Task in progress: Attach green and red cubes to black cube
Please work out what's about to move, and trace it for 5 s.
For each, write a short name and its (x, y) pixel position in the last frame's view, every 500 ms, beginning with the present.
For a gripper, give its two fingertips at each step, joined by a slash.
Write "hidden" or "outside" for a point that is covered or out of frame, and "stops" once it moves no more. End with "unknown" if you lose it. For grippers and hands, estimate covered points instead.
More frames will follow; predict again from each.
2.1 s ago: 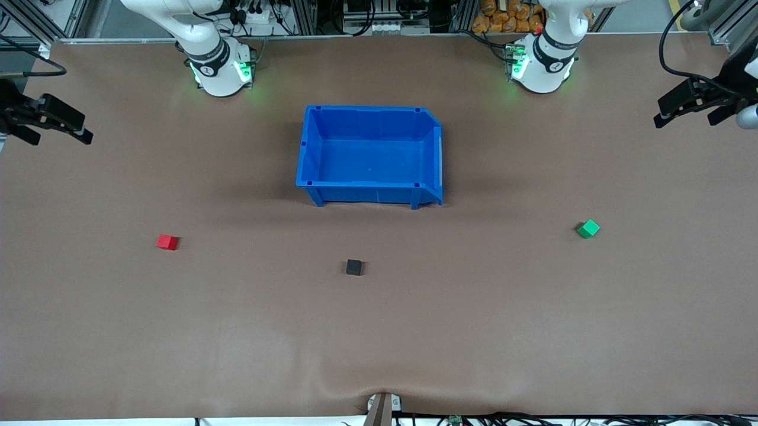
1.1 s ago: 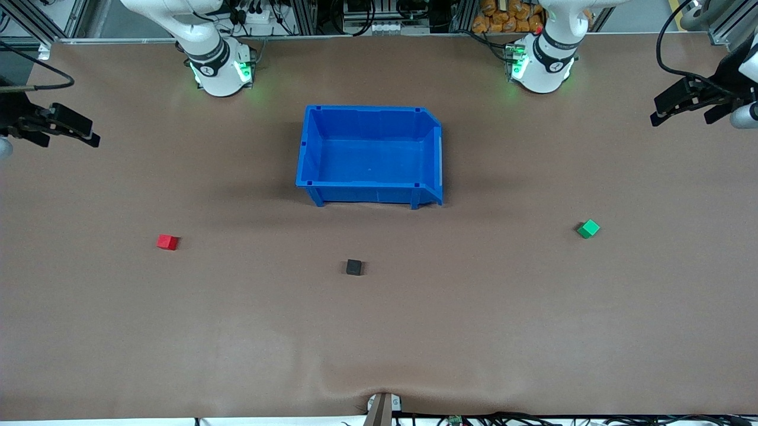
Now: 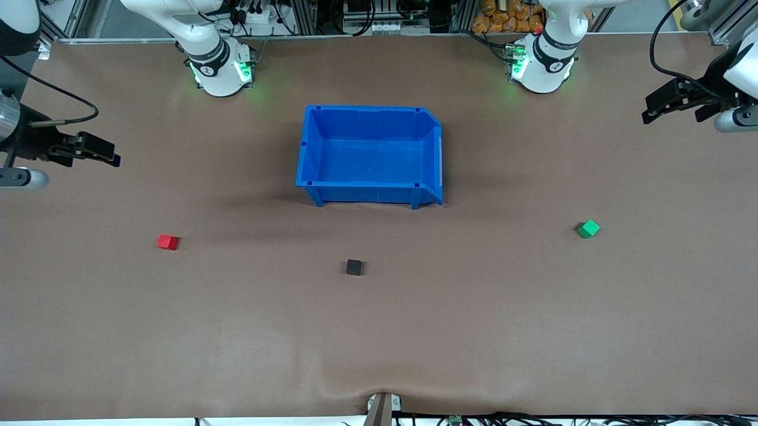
robot's left gripper: (649, 123)/(699, 120) (642, 132)/(690, 129) (635, 150)/(680, 146) (630, 171)/(670, 165) (627, 187)/(663, 180) (627, 199)/(660, 188) (626, 209)/(656, 194) (618, 224)/(642, 206) (607, 235)/(628, 216) (595, 240)/(614, 220) (591, 240)/(607, 222)
robot's right gripper: (74, 163)/(117, 162) (103, 170)/(147, 166) (137, 197)/(179, 190) (108, 209)/(147, 208) (86, 226)/(119, 233) (101, 235)/(131, 242) (150, 235)/(179, 239) (156, 239)/(187, 239) (150, 235)/(179, 239) stops

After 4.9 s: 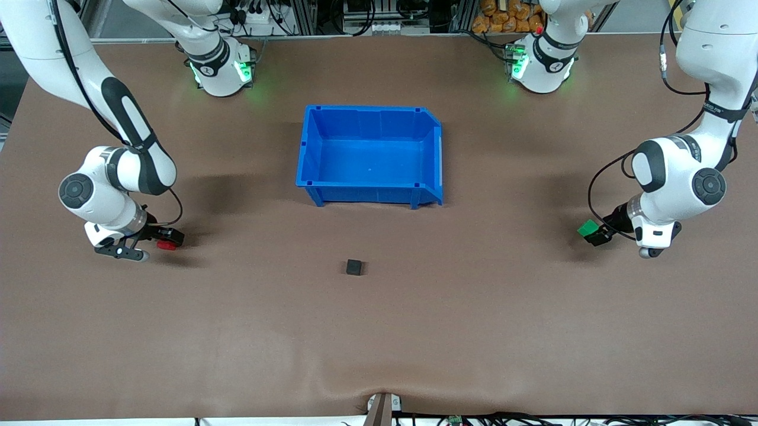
red cube: (168, 243) (168, 243) (167, 243) (166, 243) (160, 247) (150, 253) (180, 267) (243, 280) (309, 286) hidden (332, 270)
robot's left gripper: (591, 240)/(609, 222) (587, 237)/(598, 225) (587, 236)/(595, 226) (587, 237)/(595, 226) (587, 237)/(596, 227) (588, 239)/(597, 229) (587, 239)/(596, 229) (588, 240)/(597, 230) stops
robot's right gripper: (151, 237)/(179, 242) (154, 238)/(180, 242) (159, 239)/(178, 242) (163, 240)/(175, 242) (156, 243)/(169, 242) (146, 249)/(159, 244) (164, 275)/(176, 265) (243, 293)/(251, 281) (309, 292)/(314, 278) (314, 284)/(318, 271) (325, 276)/(328, 263)

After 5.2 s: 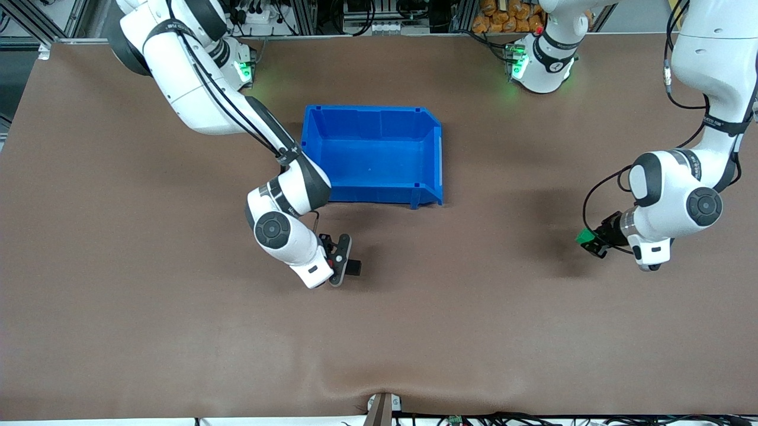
green cube: (585, 238) (575, 243) (572, 241) (552, 236) (509, 243) (465, 253) (425, 261) (392, 267) (378, 268) (372, 268) (370, 268)
robot's left gripper: (589, 246)/(595, 236) (576, 253)/(580, 241) (579, 253)/(583, 240) (558, 243)/(562, 229) (514, 250)/(516, 236) (474, 265)/(477, 251) (425, 268)/(430, 255) (397, 276)/(401, 263) (383, 277)/(386, 264) (377, 276)/(378, 263) (376, 276)/(376, 264)
robot's right gripper: (328, 274)/(331, 261) (334, 270)/(338, 257) (338, 271)/(342, 257) (333, 281)/(343, 251) (278, 292)/(294, 261) (162, 298)/(191, 271) (110, 251)/(149, 240) (99, 198)/(141, 195) (66, 164)/(109, 163) (46, 155)/(88, 155) (57, 152)/(98, 151)

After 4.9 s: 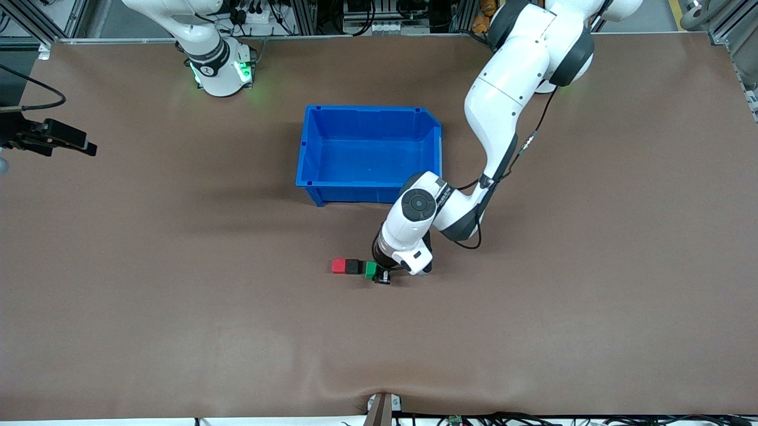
robot's left gripper: (377, 277)/(377, 265) (371, 274)/(371, 261) (371, 272)/(370, 260) (375, 266)/(374, 254) (380, 261)/(379, 248) (389, 263)/(389, 233) (413, 255)/(423, 220) (475, 219)/(500, 185) (555, 176)/(594, 150) (622, 135)/(673, 121) (646, 127)/(698, 119)
robot's right gripper: (54, 152)/(94, 152) (62, 147)/(105, 150) (43, 128)/(89, 131) (46, 133)/(94, 134) (42, 135)/(90, 135) (27, 138)/(75, 138) (39, 140)/(86, 139) (44, 140)/(91, 139) (57, 140)/(105, 139) stops

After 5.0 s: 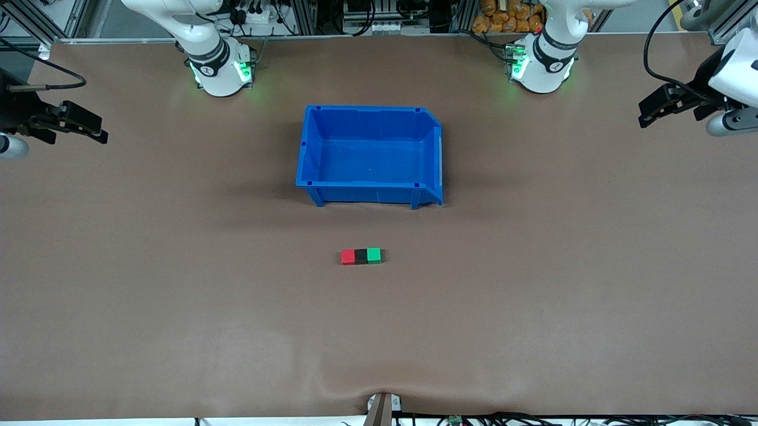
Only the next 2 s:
robot's left gripper: (646, 127)/(698, 119) (657, 121)/(712, 118) stops

